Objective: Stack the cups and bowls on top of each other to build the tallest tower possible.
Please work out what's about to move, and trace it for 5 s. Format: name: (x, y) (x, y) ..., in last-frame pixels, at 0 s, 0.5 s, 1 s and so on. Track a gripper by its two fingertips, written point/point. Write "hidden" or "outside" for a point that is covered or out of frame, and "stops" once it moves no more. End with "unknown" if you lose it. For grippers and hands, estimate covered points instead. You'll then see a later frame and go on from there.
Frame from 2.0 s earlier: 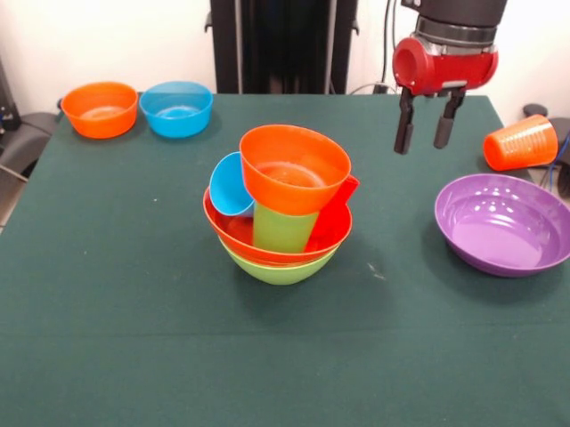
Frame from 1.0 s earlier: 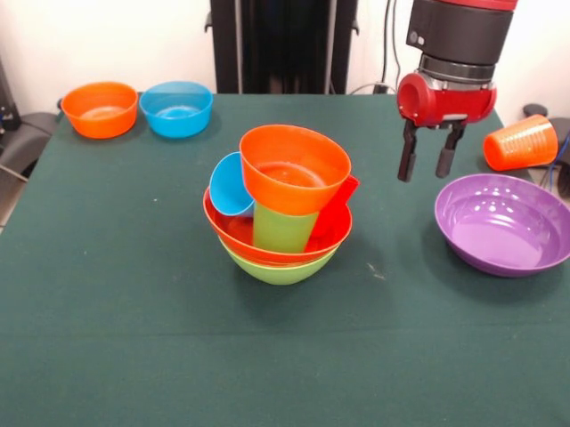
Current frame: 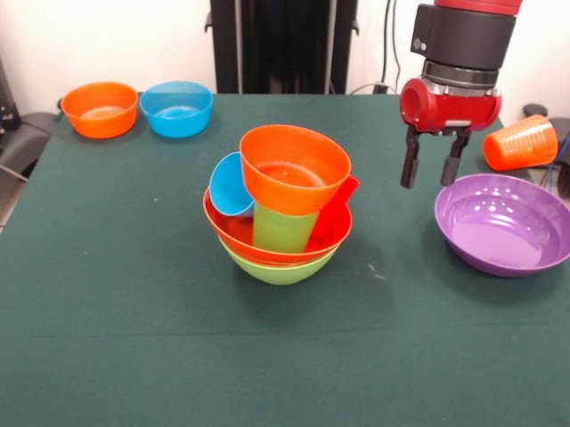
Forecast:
gripper: (445, 185)/(417, 186) (447, 197)/(419, 199) (445, 203)/(417, 205) (452, 211)/(425, 212) (452, 220)/(424, 221) (450, 224)/(421, 225) (444, 227)/(416, 228) (444, 229)/(416, 230) stops

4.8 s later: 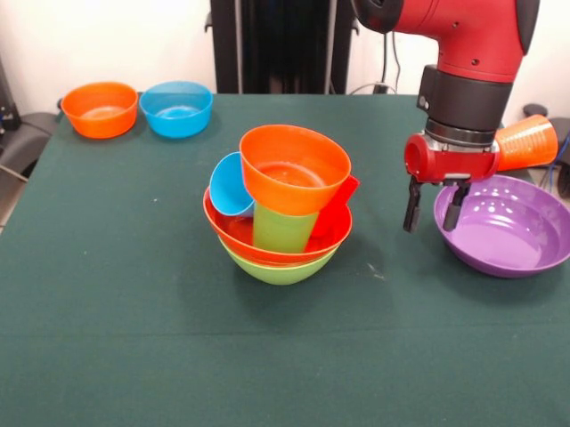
purple bowl: (503, 226) (503, 226) (504, 228) (504, 231) (507, 231) (507, 231) (511, 229) (509, 225) (505, 212) (510, 184) (514, 148)
gripper: (447, 230)/(418, 231) (447, 232)/(419, 233) (446, 236)/(418, 237) (446, 237)/(427, 238) (445, 238)/(436, 238) (445, 238)/(436, 238) (453, 229)/(446, 229) (457, 211)/(456, 211) (463, 198)/(463, 198) (462, 175)/(462, 175) (468, 141)/(468, 141)

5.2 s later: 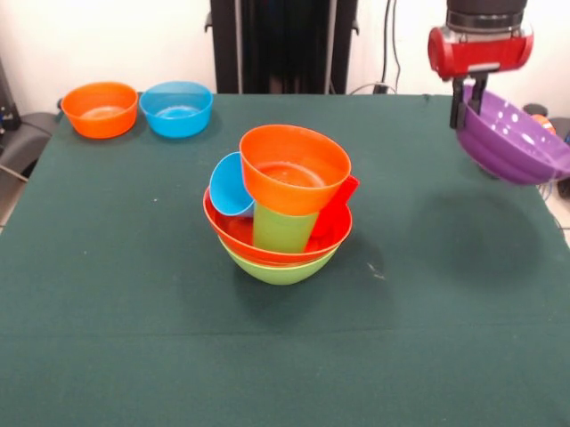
purple bowl: (515, 136) (515, 99) (511, 60) (498, 30) (470, 20) (443, 18) (438, 8) (419, 6) (401, 23) (388, 31) (371, 33)
gripper: (468, 128)/(468, 128) (465, 88)/(465, 88) (454, 48)/(454, 48) (442, 15)/(442, 15) (408, 4)/(408, 4) outside outside outside (328, 4)/(328, 4) (316, 19)/(316, 19) (300, 22)/(300, 22)

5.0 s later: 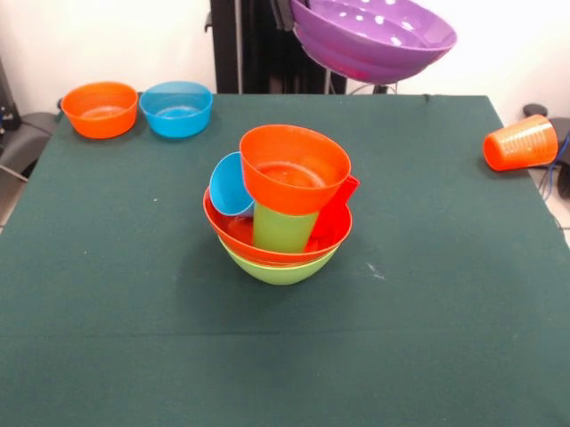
purple bowl: (371, 33) (354, 44) (348, 55) (339, 57) (325, 55) (311, 64) (305, 69) (304, 70) (302, 73) (298, 79) (299, 80)
gripper: (302, 21)/(302, 21) (286, 37)/(286, 37) (280, 54)/(280, 54) (272, 59)/(272, 59) (259, 59)/(259, 59) (246, 69)/(246, 69) (236, 75)/(236, 75) (235, 75)/(235, 75) (235, 78)/(235, 78) (229, 85)/(229, 85) (229, 84)/(229, 84)

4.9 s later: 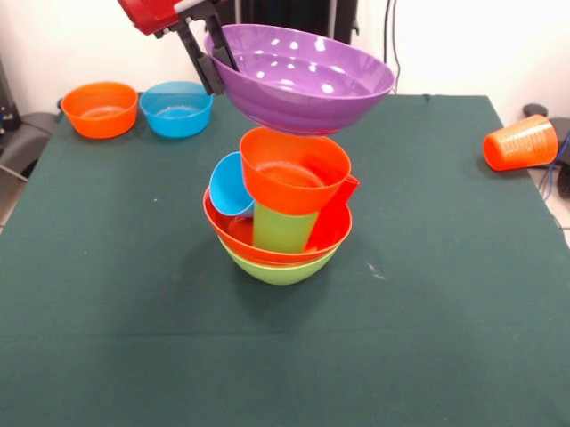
purple bowl: (298, 79) (302, 84) (311, 105) (317, 110) (312, 108) (305, 107) (301, 109) (299, 111) (297, 113) (297, 117) (300, 125)
gripper: (229, 84)/(229, 84) (233, 89)/(233, 89) (241, 111)/(241, 111) (248, 116)/(248, 116) (243, 111)/(243, 111) (233, 108)/(233, 108) (231, 110)/(231, 110) (230, 113)/(230, 113) (229, 115)/(229, 115) (228, 117)/(228, 117) (231, 123)/(231, 123)

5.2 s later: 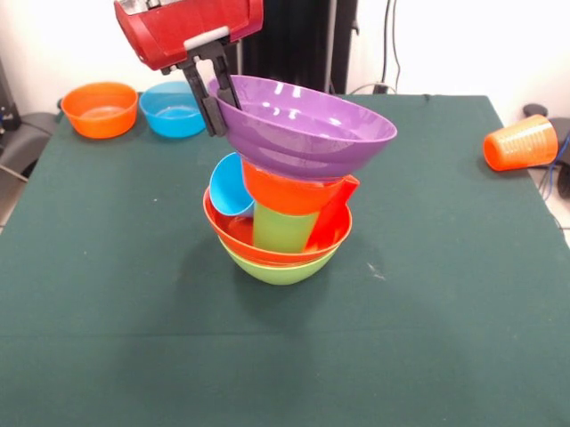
purple bowl: (301, 128) (305, 133) (302, 134) (299, 138) (298, 140) (300, 139) stops
gripper: (232, 126)/(232, 126) (237, 132)/(237, 132) (236, 134)/(236, 134) (233, 137)/(233, 137) stops

